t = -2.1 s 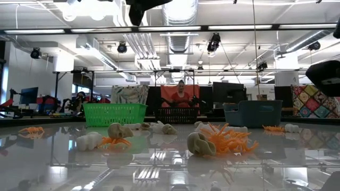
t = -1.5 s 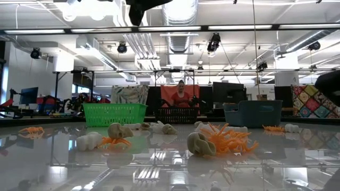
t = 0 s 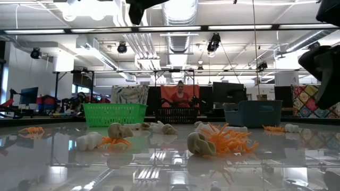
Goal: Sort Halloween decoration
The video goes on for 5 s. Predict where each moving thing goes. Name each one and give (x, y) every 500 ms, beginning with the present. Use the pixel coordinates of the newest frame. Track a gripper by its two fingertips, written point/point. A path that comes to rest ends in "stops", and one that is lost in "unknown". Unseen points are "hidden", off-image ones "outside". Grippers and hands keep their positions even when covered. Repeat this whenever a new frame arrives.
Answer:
orange toy spider: hidden hidden hidden (337, 135) (321, 130) (297, 137) stops
robot's right gripper: outside/(324, 108) outside outside outside (338, 128)/(331, 126) (320, 121)/(320, 121) (300, 109)/(300, 109) (304, 118)/(290, 113) (310, 128)/(289, 123) (311, 141)/(289, 134) (303, 141)/(284, 135)

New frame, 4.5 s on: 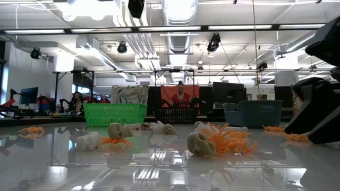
orange toy spider: (297, 137) (295, 137) (293, 137) (293, 137) (293, 136) (291, 135) (288, 135) stops
robot's right gripper: (311, 141)/(289, 134) (303, 141)/(284, 135) (301, 142)/(287, 137) (301, 142)/(289, 137) (301, 139)/(289, 135) (298, 135)/(290, 133) (296, 135)/(292, 133) (294, 130)/(292, 129) (298, 117)/(290, 115) (301, 120)/(277, 118) (276, 85)/(256, 88)

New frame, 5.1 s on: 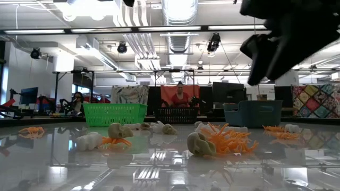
orange toy spider: (287, 136) (287, 136) (287, 136) (287, 136) (287, 136) (287, 136) (287, 136) (277, 126) (261, 110) (217, 100) (175, 124)
robot's right gripper: (269, 78)/(252, 83) (269, 101)/(254, 102) (272, 113)/(275, 115) (268, 113)/(282, 117) (270, 120)/(284, 124) (284, 135)/(297, 137) (281, 136)/(288, 137) (281, 136)/(286, 136) (261, 106)/(264, 109) (215, 81)/(217, 83) (175, 72)/(175, 73)

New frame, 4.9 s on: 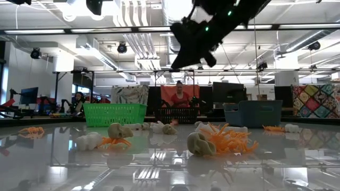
robot's left gripper: outside outside outside (120, 1)/outside (120, 1)/outside (120, 1)/outside stops
robot's right gripper: (174, 68)/(174, 68) (171, 75)/(171, 75) (177, 87)/(177, 87) (183, 95)/(183, 96) (176, 89)/(178, 89) (172, 114)/(176, 112) (174, 126)/(179, 124) (175, 125)/(177, 124) (174, 119)/(175, 119) (173, 113)/(174, 113) (179, 105)/(176, 104)

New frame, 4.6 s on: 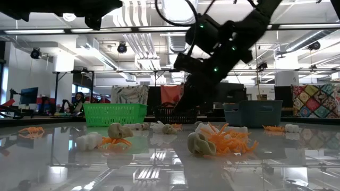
orange toy spider: (175, 126) (175, 126) (175, 126) (175, 126) (174, 126) (171, 123) (166, 115) (163, 108) (163, 109) (166, 115) (170, 122)
robot's left gripper: (121, 3)/outside (120, 6)/(119, 3) (114, 0)/outside (115, 2)/outside (115, 3)/outside (115, 4)/(115, 2) stops
robot's right gripper: (174, 113)/(174, 112) (178, 104)/(175, 103) (175, 106)/(173, 104) (176, 125)/(174, 122) (175, 127)/(174, 126) (170, 122)/(170, 121) (169, 110)/(169, 109) (162, 105)/(163, 105) (166, 108)/(166, 108) (164, 116)/(164, 116) (168, 122)/(168, 122)

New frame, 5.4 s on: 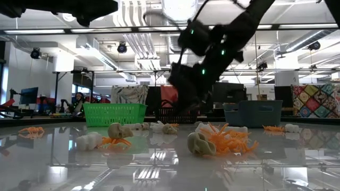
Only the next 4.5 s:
robot's left gripper: (118, 9)/(118, 6) (145, 27)/(145, 26) (168, 74)/(168, 74) (173, 92)/(173, 93) (176, 116)/(176, 120) (174, 121)/(175, 125) (171, 124)/(172, 127) (172, 124)/(172, 127) (173, 120)/(174, 120) (169, 117)/(169, 118)
robot's right gripper: (174, 113)/(174, 113) (190, 76)/(190, 76) (203, 45)/(203, 45) (213, 51)/(213, 51) (223, 47)/(223, 47) stops

